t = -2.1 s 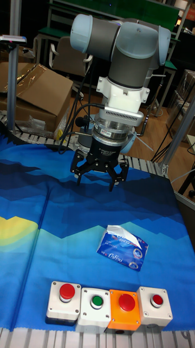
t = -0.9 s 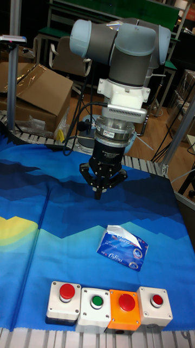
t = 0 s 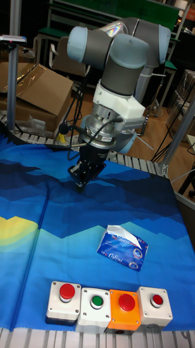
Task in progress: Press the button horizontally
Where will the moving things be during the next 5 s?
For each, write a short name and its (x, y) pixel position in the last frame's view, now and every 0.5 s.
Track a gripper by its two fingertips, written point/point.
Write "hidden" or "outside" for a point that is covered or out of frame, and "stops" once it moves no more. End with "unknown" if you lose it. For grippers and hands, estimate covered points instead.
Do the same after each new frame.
black two-finger gripper: (78, 193)/(80, 192) (76, 194)/(78, 193) (74, 196)/(76, 195) (74, 198)/(76, 197) (75, 200)/(77, 199) (75, 199)/(76, 198) (70, 200)/(72, 199) (58, 204)/(60, 202) (29, 212)/(31, 211) (9, 216)/(10, 215) (0, 217)/(1, 216)

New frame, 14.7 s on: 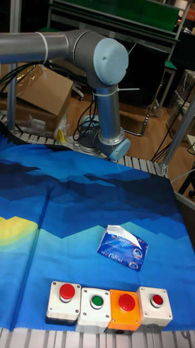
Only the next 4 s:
black two-finger gripper: outside outside outside outside (29, 202)/(32, 202) (43, 202)/(46, 202) (61, 202)/(64, 202) (76, 206)/(78, 206) (89, 213)/(91, 213)

